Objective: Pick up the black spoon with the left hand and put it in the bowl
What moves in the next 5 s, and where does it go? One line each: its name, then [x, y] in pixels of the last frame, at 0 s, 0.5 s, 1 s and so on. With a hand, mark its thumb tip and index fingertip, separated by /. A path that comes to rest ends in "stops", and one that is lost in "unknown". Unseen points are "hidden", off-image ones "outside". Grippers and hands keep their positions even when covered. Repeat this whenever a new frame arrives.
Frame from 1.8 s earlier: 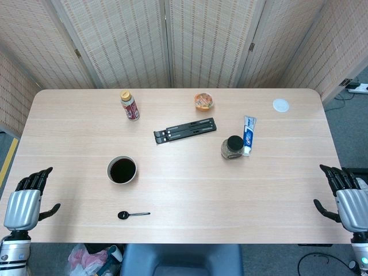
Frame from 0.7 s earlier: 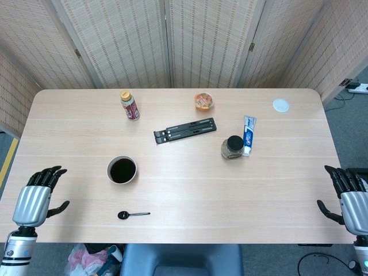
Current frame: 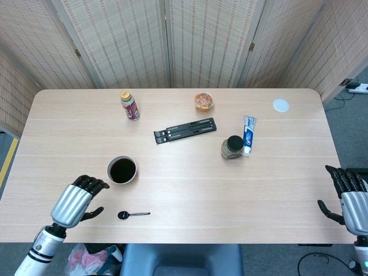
black spoon: [133, 214] [133, 214] [133, 214] [133, 214] [133, 214] [130, 212] [126, 209] stops
left robot hand: [103, 208]/[109, 187] [121, 218]/[131, 201] [128, 223]/[137, 209] [131, 223]/[140, 209] [130, 220]/[138, 206] [127, 215]/[134, 201] [124, 211]/[131, 198] [126, 212]/[132, 201] [131, 211]/[136, 202] [135, 211]/[138, 205] [137, 212]/[139, 207]

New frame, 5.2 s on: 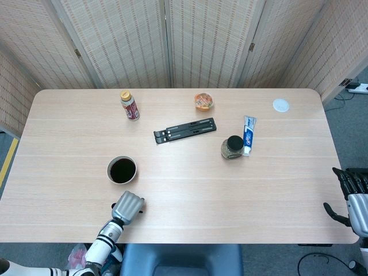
black spoon: [126, 209] [126, 209] [126, 208] [125, 207] [125, 208] [125, 200] [126, 185] [128, 176] [129, 170] [122, 170] [128, 172]
left robot hand: [137, 212]/[139, 207] [137, 213]/[139, 208] [136, 213]/[138, 209] [135, 214]/[137, 210] [134, 215]/[136, 210] [132, 205]/[133, 201] [135, 186]/[136, 183] [136, 175]/[137, 171] [137, 167]/[137, 164] [130, 168]/[129, 164] [136, 170]/[136, 167]
right robot hand: [324, 203]/[333, 168] [325, 203]/[333, 168] [325, 204]/[334, 168] [325, 204]/[334, 168] [324, 203]/[333, 168] [323, 204]/[332, 168] [324, 204]/[333, 168] [328, 201]/[339, 166] stops

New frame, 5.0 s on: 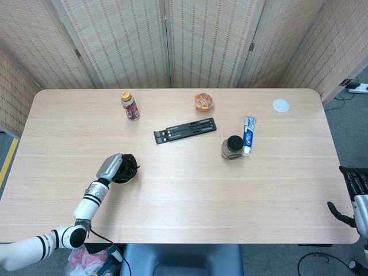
black spoon: [128, 172] [121, 170] [122, 173] [125, 170] [119, 171] [127, 170] [124, 169] [128, 172] [126, 168] [126, 174] [129, 170]
left robot hand: [136, 170]/[136, 167] [128, 167]/[128, 163] [129, 171]/[128, 167] [132, 167]/[132, 164] [126, 169]/[125, 165] [135, 167]/[134, 163] [131, 166]/[130, 162] [135, 170]/[135, 167] [132, 164]/[132, 160] [134, 172]/[133, 168] [137, 168]/[136, 164]

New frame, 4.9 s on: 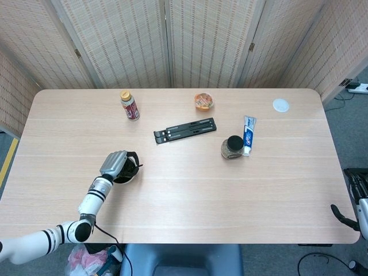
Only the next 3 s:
black spoon: [131, 170] [121, 169] [127, 171] [121, 170] [126, 172] stops
left robot hand: [139, 168]/[138, 164] [128, 167]/[128, 163] [134, 169]/[134, 165] [128, 167]/[127, 163] [126, 173]/[124, 147] [106, 169]/[104, 139] [72, 184]/[68, 155]
right robot hand: [332, 205]/[344, 170] [330, 205]/[342, 169] [332, 205]/[344, 170] [330, 205]/[342, 169] [329, 203]/[340, 168] [326, 202]/[336, 165] [317, 200]/[324, 165]

